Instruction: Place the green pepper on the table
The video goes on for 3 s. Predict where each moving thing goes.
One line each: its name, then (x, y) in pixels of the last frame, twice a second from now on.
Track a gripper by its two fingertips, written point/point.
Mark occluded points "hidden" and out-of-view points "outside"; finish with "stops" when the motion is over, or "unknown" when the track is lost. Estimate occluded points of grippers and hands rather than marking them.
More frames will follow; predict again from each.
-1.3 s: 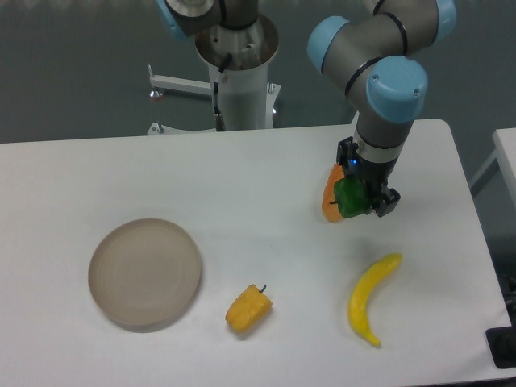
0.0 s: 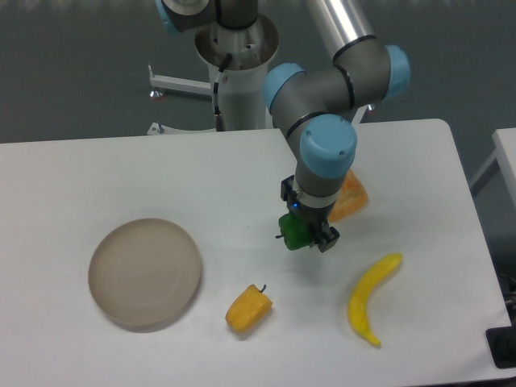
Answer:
green pepper: (301, 231) (288, 247) (287, 256) stops
gripper: (308, 237)/(300, 226) (296, 253)/(280, 232) (306, 268)/(282, 234) (350, 229)/(323, 195) (368, 218)/(342, 182) (371, 215)/(345, 180) unknown

